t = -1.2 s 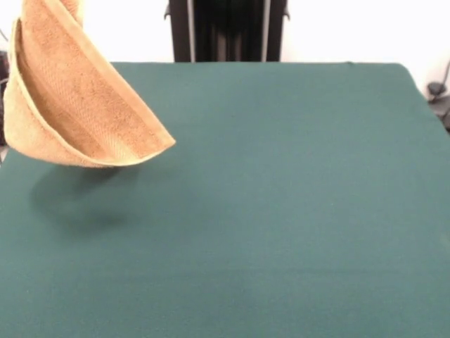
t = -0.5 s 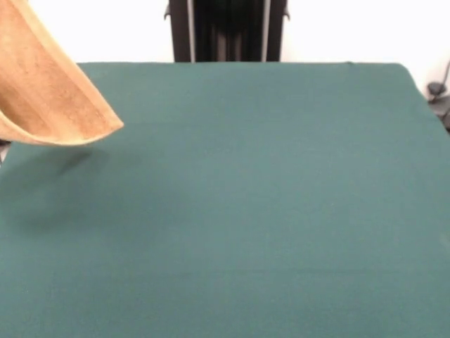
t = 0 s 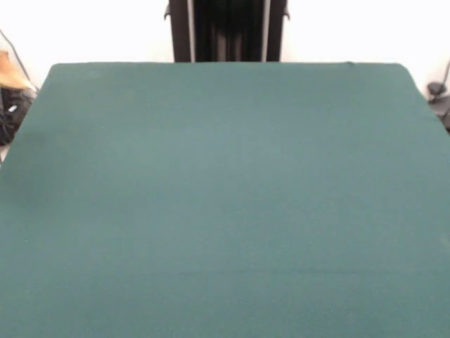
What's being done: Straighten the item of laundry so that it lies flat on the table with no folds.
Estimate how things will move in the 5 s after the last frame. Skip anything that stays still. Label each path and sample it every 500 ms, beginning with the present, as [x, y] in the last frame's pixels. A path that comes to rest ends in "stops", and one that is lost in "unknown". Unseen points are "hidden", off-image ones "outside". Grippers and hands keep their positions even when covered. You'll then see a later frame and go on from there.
orange towel: [8, 75] hidden hidden hidden [22, 10] [65, 21] [126, 28] [160, 31] [145, 51] [151, 60] [108, 51]

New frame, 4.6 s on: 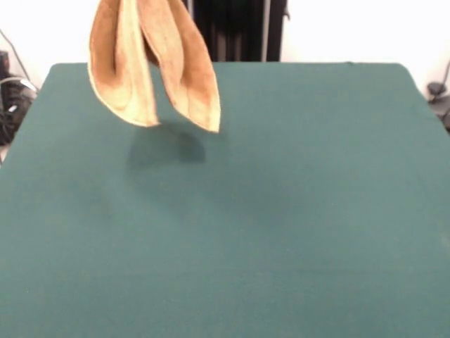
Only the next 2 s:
orange towel: [152, 55] [89, 49] [43, 32] [38, 36] [24, 26]

